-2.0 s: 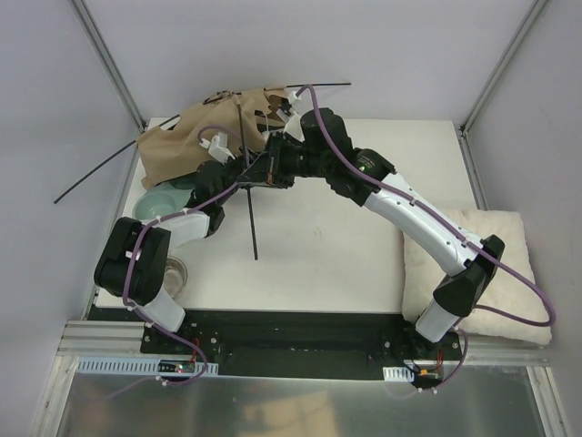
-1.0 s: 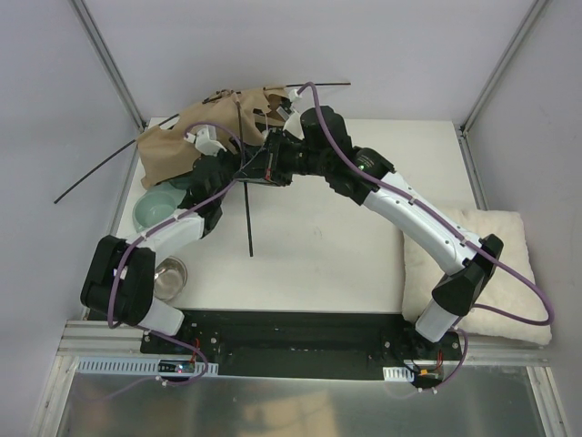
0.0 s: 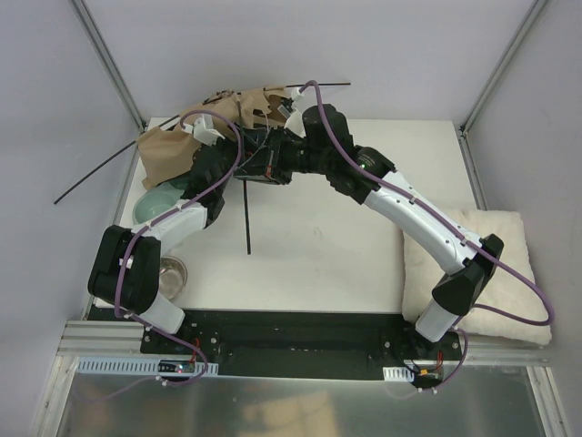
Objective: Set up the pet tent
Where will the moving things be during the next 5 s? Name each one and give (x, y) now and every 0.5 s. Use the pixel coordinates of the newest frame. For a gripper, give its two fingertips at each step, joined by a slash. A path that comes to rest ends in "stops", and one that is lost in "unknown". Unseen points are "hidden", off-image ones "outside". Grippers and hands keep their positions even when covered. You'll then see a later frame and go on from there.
tan fabric pet tent with black poles: (213, 137) (213, 136) (219, 134) (235, 130) (256, 124) (277, 119) (275, 116) stops
robot's left gripper: (246, 139)/(265, 129) (252, 139)/(253, 139) (265, 156)/(266, 156) (291, 166)/(292, 166) (304, 174)/(305, 175) (295, 171)/(297, 171) (268, 169)/(292, 174) (265, 171)/(290, 182) (276, 155)/(302, 174) (272, 150)/(302, 166) (275, 148)/(306, 166)
robot's right gripper: (237, 174)/(237, 174) (240, 184)/(240, 184) (262, 193)/(262, 193) (282, 185)/(282, 185) (300, 195)/(300, 195) (287, 189)/(287, 189) (278, 175)/(279, 175) (266, 170)/(266, 170) (258, 167)/(259, 168) (272, 178)/(273, 179) (276, 182)/(276, 182)

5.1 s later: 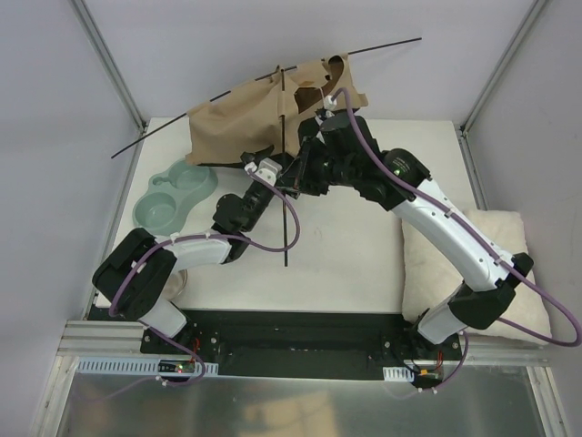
tan fabric pet tent with black poles: (274, 116) (279, 119) (282, 122) (275, 123) (274, 118) (274, 113) (271, 104) (269, 102) (270, 102) (270, 101) (266, 98)
robot's left gripper: (277, 146)/(308, 165) (284, 144)/(315, 165) (292, 150)/(319, 172) (283, 151)/(315, 172) (269, 153)/(301, 170) (264, 157)/(294, 172) (276, 134)/(307, 148) (292, 121)/(323, 139) (296, 105)/(320, 116) (302, 110)/(303, 110) (286, 118)/(286, 118)
robot's right gripper: (277, 184)/(277, 185) (283, 188)/(283, 188) (288, 195)/(288, 195) (283, 192)/(284, 192) (279, 175)/(279, 175) (268, 145)/(269, 146) (258, 106)/(258, 107) (254, 96)/(254, 97) stops

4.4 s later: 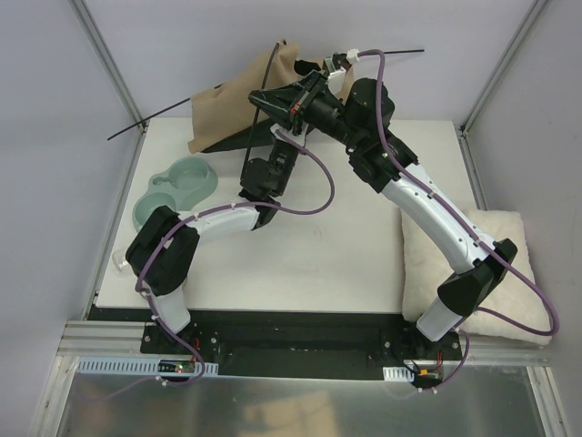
tan fabric pet tent with black poles: (270, 102) (267, 99) (264, 96) (259, 96) (251, 94) (243, 93) (240, 90) (237, 82) (236, 78) (235, 80) (233, 82)
robot's left gripper: (303, 108)/(305, 109) (290, 116)/(291, 117) (271, 125)/(272, 125) (261, 132)/(262, 132) (256, 135)/(257, 136) (258, 143)/(258, 143) (262, 153)/(262, 153) (261, 161)/(262, 161) (267, 198)/(268, 197) (220, 152)/(230, 146) (215, 75)/(231, 68)
robot's right gripper: (252, 96)/(252, 96) (253, 96)/(253, 96) (255, 101)/(255, 102) (257, 101)/(257, 102) (258, 106)/(258, 106) (247, 110)/(247, 110) (246, 103)/(246, 103) (245, 91)/(245, 91) (256, 70)/(257, 70) (252, 96)/(252, 96) (244, 108)/(244, 108)

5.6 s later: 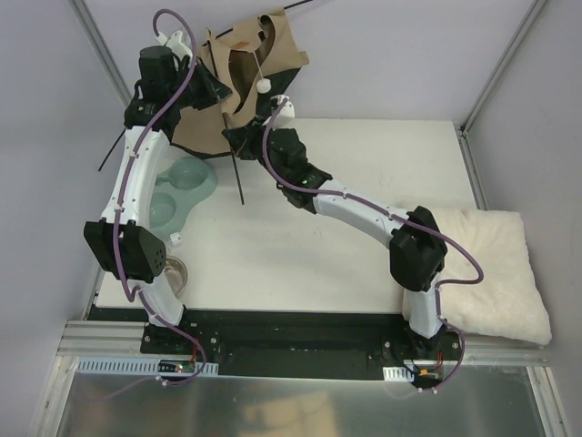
tan fabric pet tent with black poles: (232, 87) (232, 91) (232, 91) (237, 93) (250, 97) (262, 99) (272, 94) (284, 85) stops
robot's left gripper: (229, 89)/(230, 89) (229, 103)/(231, 102) (231, 104)/(233, 104) (227, 102)/(236, 101) (235, 93)/(236, 92) (262, 104)/(267, 104) (259, 84)/(280, 87) (202, 105)/(236, 106) (213, 143)/(242, 152) (267, 140)/(293, 166) (279, 131)/(303, 154)
robot's right gripper: (228, 130)/(228, 131) (226, 151)/(243, 151) (227, 190)/(235, 187) (226, 190)/(226, 190) (212, 181)/(212, 181) (217, 187)/(217, 187) (235, 164)/(235, 164) (248, 136)/(248, 136) (254, 113)/(254, 113) (255, 108)/(255, 109) (252, 107)/(252, 108)

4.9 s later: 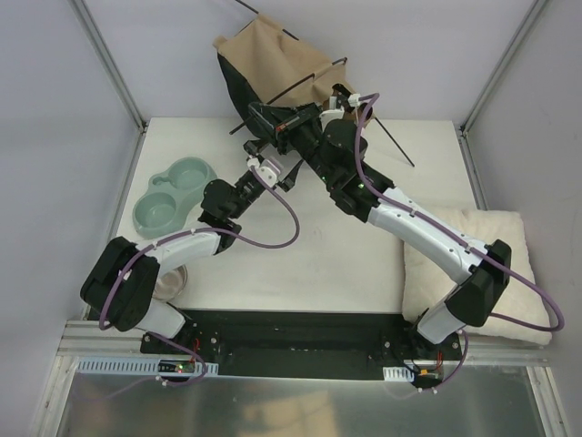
tan fabric pet tent with black poles: (285, 85) (286, 85) (286, 85) (286, 84) (286, 84) (286, 85) (289, 90) (285, 94) (272, 95) (268, 97) (265, 100)
robot's left gripper: (279, 134)/(303, 157) (283, 122)/(307, 143) (291, 120)/(318, 143) (298, 127)/(314, 141) (301, 125)/(314, 136) (305, 129)/(306, 130) (287, 138)/(287, 139) (277, 143)/(278, 143) (269, 147)/(269, 148) (261, 158)/(262, 159) (256, 163)/(256, 164)
robot's right gripper: (252, 107)/(252, 107) (252, 105)/(252, 106) (253, 102)/(253, 103) (253, 98)/(253, 99) (252, 99)/(252, 99) (253, 98)/(253, 99) (260, 104)/(260, 104) (269, 109)/(269, 109) (270, 121)/(270, 122) (276, 127)/(276, 128) (283, 125)/(283, 126)

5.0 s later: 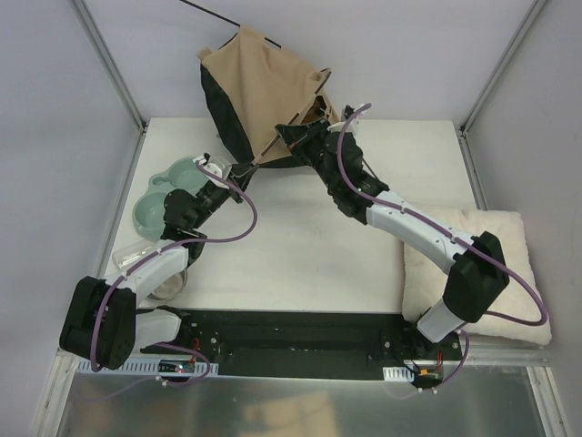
tan fabric pet tent with black poles: (266, 99) (256, 103) (246, 106) (242, 107) (242, 107) (241, 108) (241, 109) (239, 110) (235, 109) (224, 111) (207, 123)
robot's left gripper: (256, 163)/(257, 163) (253, 165)/(254, 165) (253, 167)/(253, 167) (253, 169)/(254, 169) (252, 170)/(253, 170) (252, 170)/(253, 171) (252, 171)/(253, 171) (252, 171)/(253, 172) (255, 171)/(255, 171) (256, 169)/(257, 169) (234, 163)/(255, 180)
robot's right gripper: (282, 126)/(282, 126) (287, 125)/(287, 126) (281, 119)/(281, 119) (276, 119)/(276, 120) (272, 122)/(272, 122) (271, 123)/(271, 123) (266, 125)/(267, 125) (264, 132)/(265, 132) (258, 135)/(259, 135) (259, 141)/(259, 141) (272, 162)/(272, 162)

